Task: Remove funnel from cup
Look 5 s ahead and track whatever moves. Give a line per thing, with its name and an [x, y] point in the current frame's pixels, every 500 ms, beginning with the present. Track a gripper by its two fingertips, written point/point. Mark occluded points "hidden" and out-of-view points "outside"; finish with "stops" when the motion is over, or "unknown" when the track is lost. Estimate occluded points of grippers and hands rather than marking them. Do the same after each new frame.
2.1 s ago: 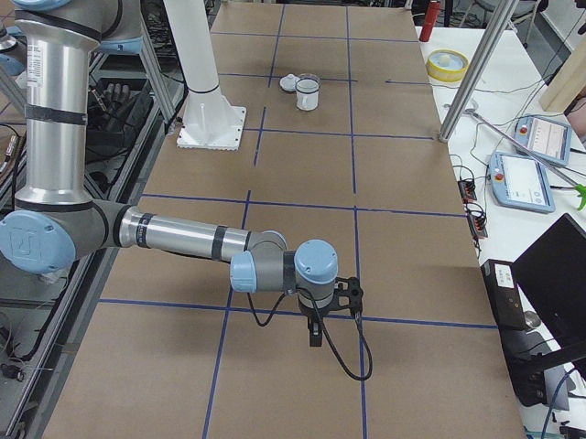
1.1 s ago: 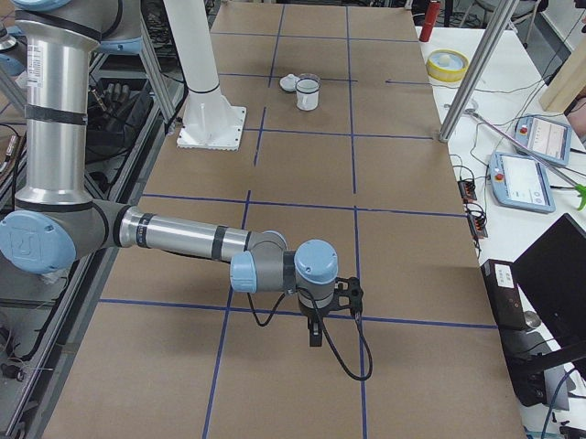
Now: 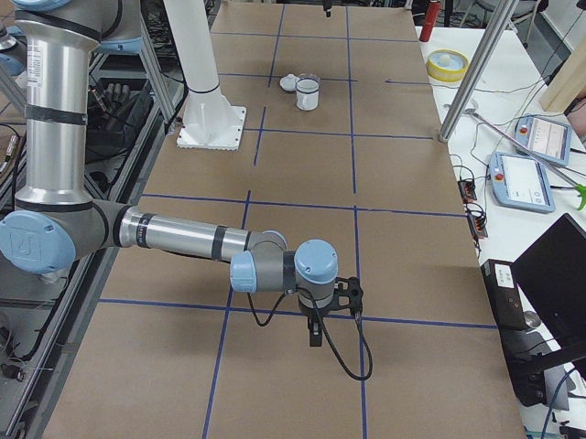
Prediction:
clear glass funnel: [308, 83] [308, 83] [308, 83] [308, 83] [308, 83] [308, 83] [313, 76] [322, 63] [334, 57] [351, 68] [369, 79]
robot's left gripper: [325, 22]/[328, 27] [329, 42]/[337, 47] [324, 68]/[335, 75] [316, 79]/[328, 87] [310, 85]/[320, 95] [309, 92]/[316, 97] [315, 88]/[316, 89] [323, 70]/[323, 71] [353, 52]/[353, 52] [374, 71]/[375, 71] [385, 80]/[385, 79]

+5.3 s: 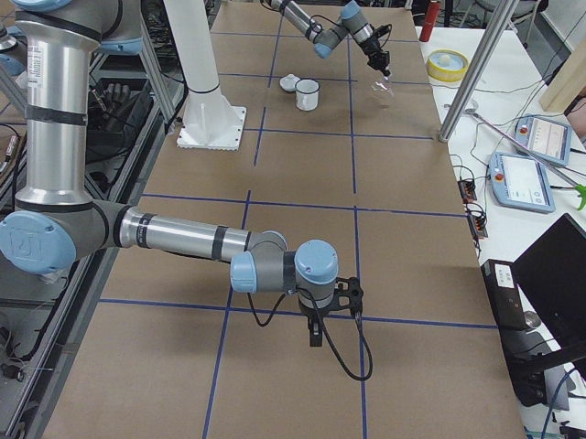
white lid with knob: [290, 83] [290, 83] [290, 83] [290, 83] [290, 83] [291, 83] [293, 79] [295, 65] [299, 69] [302, 76] [305, 82]
robot's left gripper: [386, 81]/[387, 80] [379, 81]/[386, 78] [347, 71]/[359, 72] [306, 70]/[315, 77] [291, 77]/[299, 84] [288, 81]/[294, 87] [290, 77]/[293, 80] [292, 62]/[296, 65] [297, 70]/[302, 74] [301, 78]/[305, 82] [302, 81]/[306, 84]

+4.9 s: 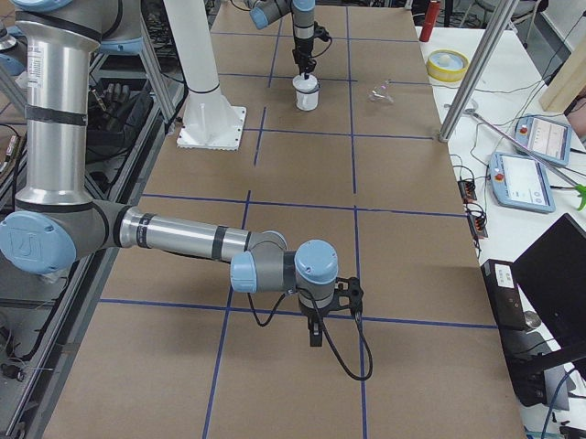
robot's left gripper: [302, 81]/[306, 84] [303, 82]/[307, 85] [303, 82]/[307, 86] [302, 81]/[309, 87] [314, 65]/[322, 75] [341, 16]/[343, 26] outside outside outside outside outside

